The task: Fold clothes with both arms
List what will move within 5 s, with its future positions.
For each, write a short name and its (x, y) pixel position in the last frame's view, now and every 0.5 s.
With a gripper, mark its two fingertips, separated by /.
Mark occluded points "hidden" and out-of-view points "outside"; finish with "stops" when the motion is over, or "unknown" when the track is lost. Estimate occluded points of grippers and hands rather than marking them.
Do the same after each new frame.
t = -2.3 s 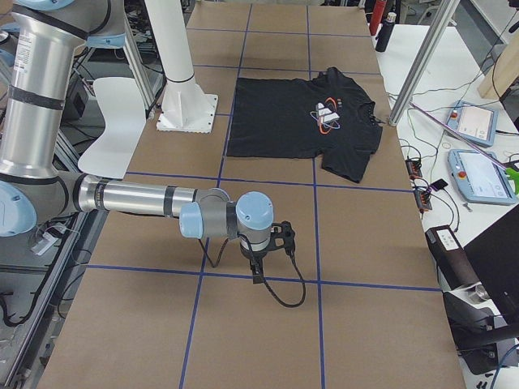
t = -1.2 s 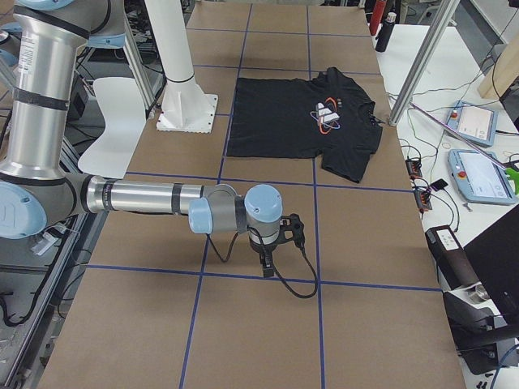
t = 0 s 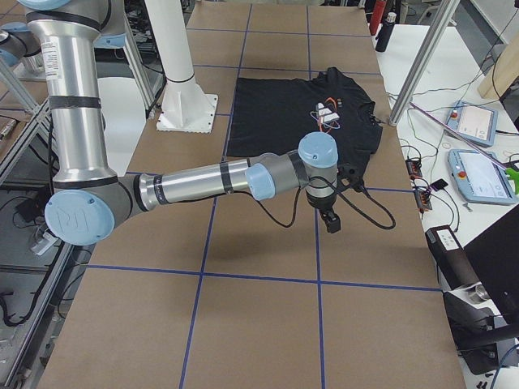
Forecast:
robot's left gripper: outside outside/(322, 1) (331, 0)/(321, 7) (330, 5)/(320, 12) stops
robot's right gripper: (317, 205)/(331, 229) (332, 180)/(342, 201) (346, 156)/(351, 174) (353, 161)/(358, 178) (355, 169)/(360, 183) (356, 176)/(358, 183) (356, 180)/(358, 184) (359, 179)/(359, 179) (359, 161)/(359, 161) (349, 132)/(349, 132) (341, 119)/(341, 119)

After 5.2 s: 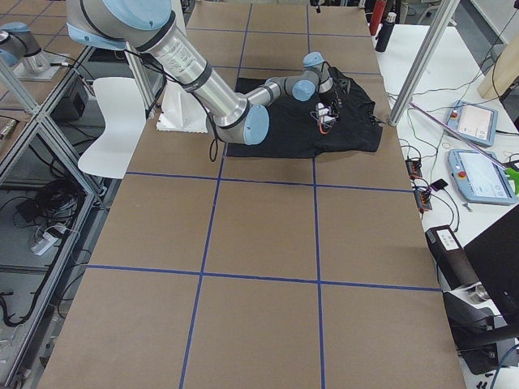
robot's left gripper: (328, 7)/(319, 13) (329, 8)/(319, 14) (334, 19)/(328, 27) (338, 45)/(335, 52) (335, 60)/(335, 67) (334, 66)/(334, 71) (334, 70)/(334, 70) (336, 68)/(336, 68) (337, 66)/(337, 67) (334, 85)/(334, 85) (338, 92)/(338, 92)
robot's right gripper: (339, 120)/(339, 120) (338, 120)/(338, 123) (344, 112)/(343, 123) (342, 124)/(345, 138) (339, 137)/(344, 152) stops

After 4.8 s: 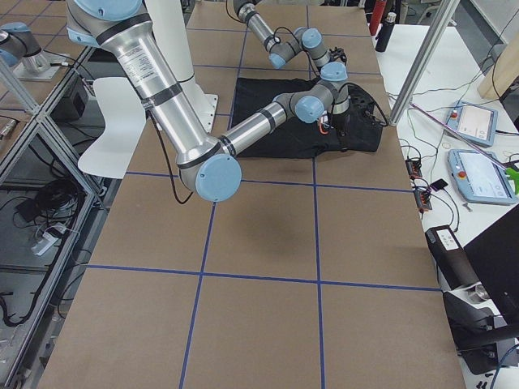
robot's left gripper: (337, 90)/(337, 91) (339, 92)/(339, 93) (331, 79)/(332, 87) (307, 64)/(303, 70) (275, 63)/(270, 68) (251, 71)/(247, 77) (243, 75)/(240, 81) (242, 79)/(241, 82) stops
robot's right gripper: (339, 135)/(344, 151) (338, 136)/(343, 151) (335, 129)/(339, 145) (304, 122)/(304, 139) (264, 125)/(262, 141) (248, 127)/(246, 143) (247, 127)/(245, 143) (247, 127)/(245, 143) (247, 127)/(245, 143) (247, 127)/(245, 142) (243, 128)/(240, 143)

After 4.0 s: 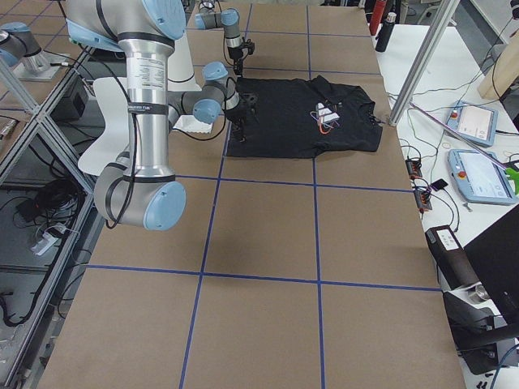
black printed T-shirt: (303, 118) (303, 118) (303, 118) (303, 118) (303, 118) (303, 118) (303, 118) (302, 117) (299, 115) (275, 108) (270, 109)
robot's left gripper: (241, 80)/(241, 81) (241, 80)/(241, 80) (241, 80)/(241, 80) (240, 78)/(240, 79) (240, 78)/(240, 78) (240, 78)/(240, 78) (240, 78)/(240, 78) (240, 78)/(240, 78) (235, 68)/(235, 68) (228, 45)/(228, 45) (220, 35)/(220, 35)
robot's right gripper: (247, 127)/(245, 143) (247, 127)/(245, 142) (243, 128)/(241, 143) (238, 140)/(236, 154) (232, 145)/(231, 155) (229, 150)/(228, 157) (229, 152)/(228, 157) (229, 154)/(229, 155) (233, 140)/(233, 141) (209, 114)/(209, 114) (202, 107)/(202, 107)

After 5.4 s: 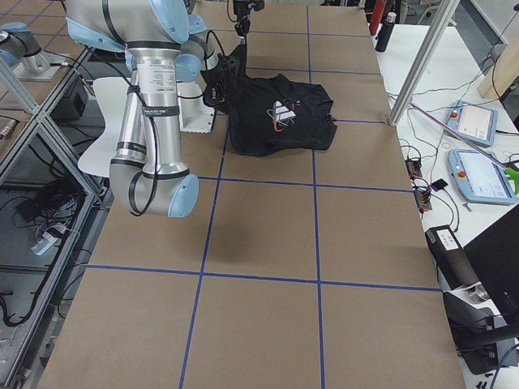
black printed T-shirt: (274, 112) (284, 112) (290, 113) (293, 114) (296, 115) stops
robot's left gripper: (243, 45)/(243, 45) (284, 47)/(284, 47) (301, 46)/(301, 46) (315, 58)/(315, 58) (321, 68)/(321, 68) (323, 71)/(323, 71) (325, 70)/(325, 71) (325, 61)/(321, 70) (307, 59)/(302, 67) (282, 69)/(276, 75) (272, 78)/(267, 82)
robot's right gripper: (224, 104)/(224, 104) (260, 101)/(260, 102) (291, 110)/(291, 110) (314, 123)/(314, 123) (326, 131)/(325, 131) (333, 140)/(333, 141) (334, 141)/(334, 142) (335, 127)/(333, 140) (327, 121)/(326, 136) stops

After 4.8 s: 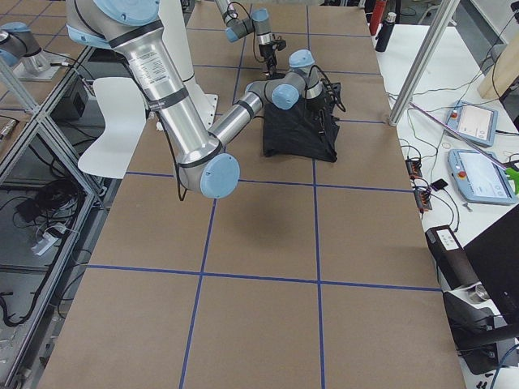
black printed T-shirt: (299, 118) (299, 116) (298, 114) (301, 111) (314, 102) (326, 94) stops
robot's left gripper: (275, 75)/(269, 80) (270, 81)/(268, 83) (271, 79)/(271, 79) (297, 65)/(297, 65) (338, 60)/(338, 61) (353, 56)/(351, 59) (352, 36)/(345, 47) (349, 34)/(342, 44) stops
robot's right gripper: (324, 120)/(323, 135) (324, 120)/(323, 135) (323, 120)/(322, 135) (320, 120)/(319, 134) (318, 118)/(317, 133) (315, 116)/(315, 131) (323, 108)/(320, 122) (324, 105)/(319, 119) (316, 110)/(312, 121) (312, 112)/(309, 122) (311, 115)/(310, 117)

